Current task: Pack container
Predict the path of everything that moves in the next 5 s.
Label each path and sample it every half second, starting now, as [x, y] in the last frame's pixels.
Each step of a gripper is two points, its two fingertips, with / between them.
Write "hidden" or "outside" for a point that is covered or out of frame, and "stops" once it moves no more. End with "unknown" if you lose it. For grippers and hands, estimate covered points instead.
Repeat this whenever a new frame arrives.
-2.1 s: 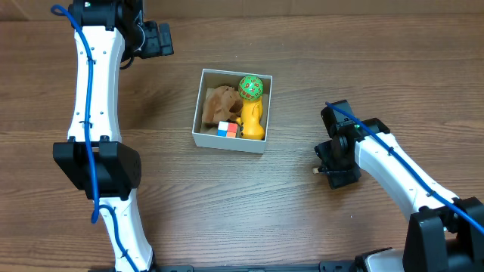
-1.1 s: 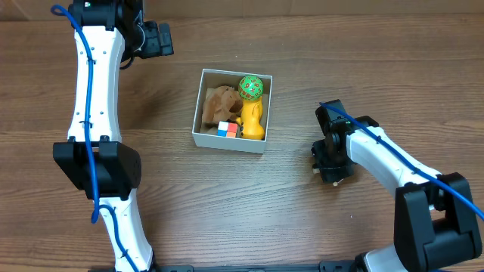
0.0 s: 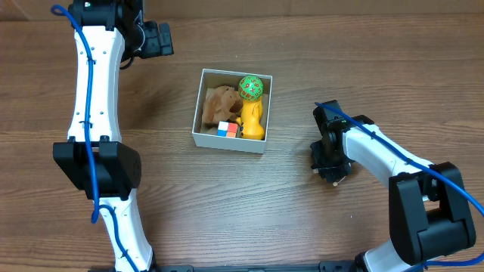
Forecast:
white rattle drum with wooden handle: [336, 168] [337, 166] hidden hidden [235, 131] stops
robot's right gripper: [321, 167]/[324, 173] [327, 166]/[329, 169] [330, 122]/[334, 124] [280, 101]/[286, 100] [241, 125]/[248, 121] [247, 96]/[271, 90] [256, 69]/[256, 69] [252, 84]/[252, 84] [257, 70]/[268, 69] [332, 6]/[378, 21] [339, 7]/[386, 21]

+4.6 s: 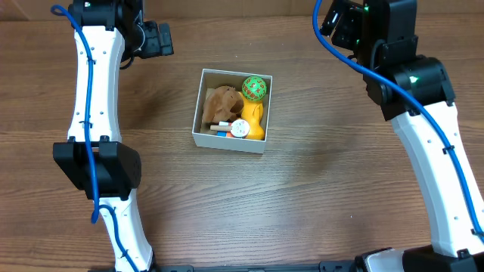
robot's left gripper: [132, 57]/[170, 49] [132, 57]/[170, 49] [132, 57]/[170, 49] [132, 57]/[170, 49] [132, 57]/[170, 49] [132, 57]/[170, 49] [132, 57]/[170, 49] [132, 57]/[170, 49] [133, 56]/[171, 49] [128, 31]/[188, 36] [62, 147]/[124, 148]
robot's right gripper: [332, 7]/[378, 21] [340, 12]/[388, 25] outside [395, 144]/[437, 151] [372, 146]/[411, 151] [368, 147]/[406, 152] [357, 152]/[395, 155] stops

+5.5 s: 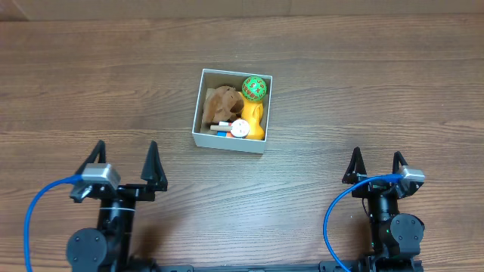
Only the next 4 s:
robot's left gripper: [104, 142]/[151, 141] [121, 153]/[164, 155] [127, 152]/[168, 155] [131, 152]/[174, 158] [138, 157]/[179, 165] stops

